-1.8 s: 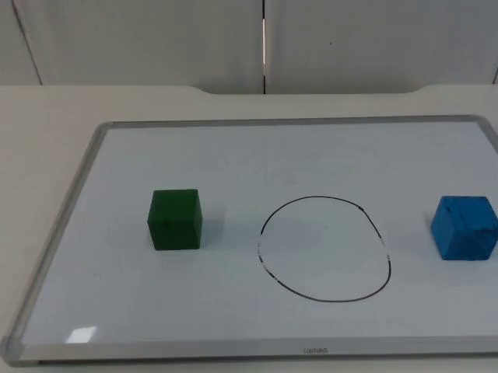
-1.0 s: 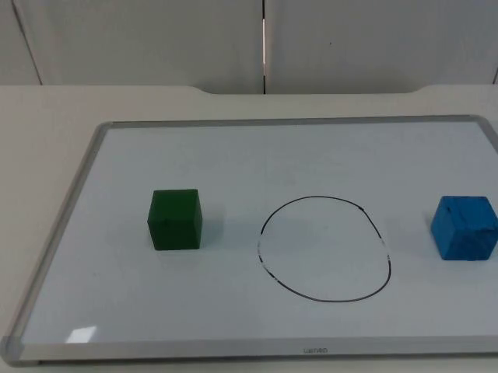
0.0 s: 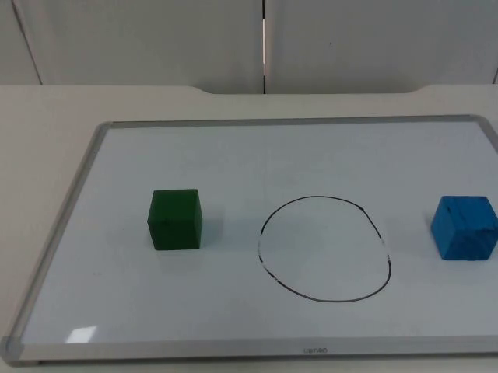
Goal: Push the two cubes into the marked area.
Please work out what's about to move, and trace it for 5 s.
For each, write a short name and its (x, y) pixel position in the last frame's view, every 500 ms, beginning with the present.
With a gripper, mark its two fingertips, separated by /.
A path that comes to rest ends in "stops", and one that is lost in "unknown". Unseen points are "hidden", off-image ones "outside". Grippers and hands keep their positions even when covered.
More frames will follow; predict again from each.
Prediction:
robot's left gripper: outside (23, 139)/(23, 139) (61, 146)/(61, 146) (138, 201)/(138, 201) (134, 197)/(134, 197) (125, 187)/(125, 187) (122, 203)/(122, 203) (130, 203)/(130, 203) (131, 229)/(131, 229) (133, 231)/(133, 231) (136, 230)/(136, 230)

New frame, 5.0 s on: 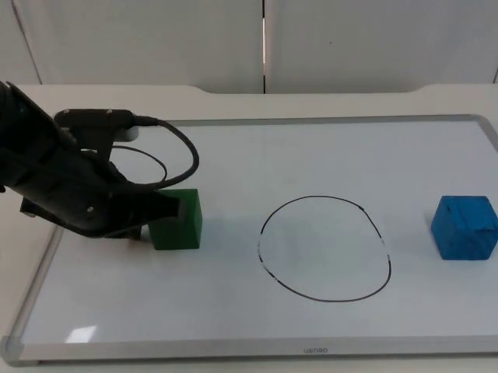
green cube: (175, 219) (181, 219) (187, 219) (196, 219) (213, 221) (222, 224) (233, 228) (243, 231) (256, 235) (273, 240) (285, 243)
robot's left gripper: (136, 230)/(136, 230) (149, 224)/(149, 224) (155, 228)/(155, 228) (171, 210)/(171, 210) (189, 213)/(189, 213) (195, 217)/(195, 217) (210, 221)/(210, 221) (219, 227)/(219, 227) (228, 236)/(228, 236) (245, 238)/(245, 238) (259, 237)/(259, 237)

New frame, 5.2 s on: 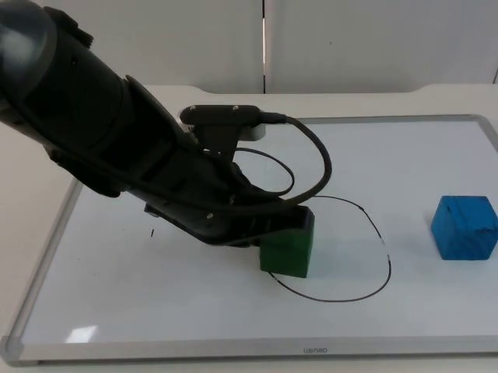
green cube: (287, 243) (297, 247) (307, 252) stops
robot's left gripper: (260, 237)/(260, 237) (276, 258)/(276, 258) (276, 257)/(276, 257) (280, 260)/(280, 260) (270, 220)/(270, 220) (230, 8)/(230, 8) outside outside outside outside outside

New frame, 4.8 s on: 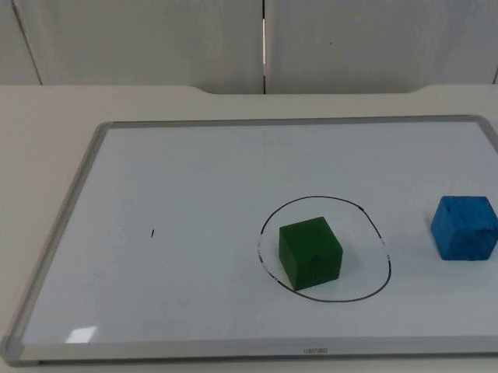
blue cube: (465, 228) (465, 228) (465, 228) (465, 228) (465, 228) (465, 228) (465, 228) (465, 228) (465, 228) (460, 228) (452, 229)

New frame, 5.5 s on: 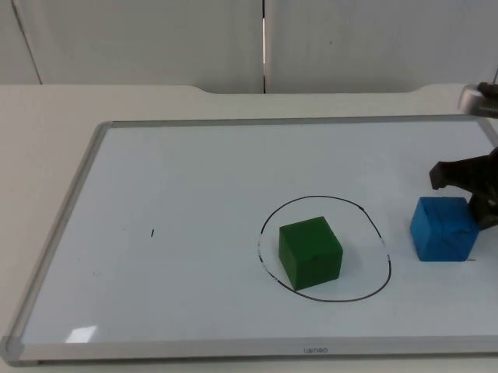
blue cube: (444, 229) (440, 229) (419, 229) (416, 229) (398, 231) (384, 232) (372, 233) (366, 234) stops
robot's right gripper: (490, 224)/(490, 224) (485, 227)/(485, 227) (465, 225)/(465, 225) (461, 222)/(461, 222) (440, 221)/(440, 221) (426, 235)/(426, 235) (417, 229)/(418, 229) (405, 229)/(405, 229) (406, 232)/(406, 232) (425, 157)/(425, 157) outside

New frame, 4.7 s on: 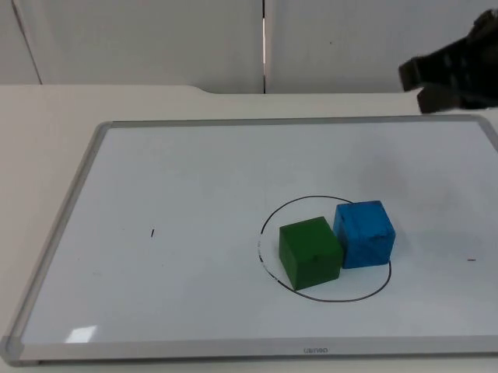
robot's right gripper: (445, 108)/(446, 108) outside outside outside outside outside outside outside outside stops

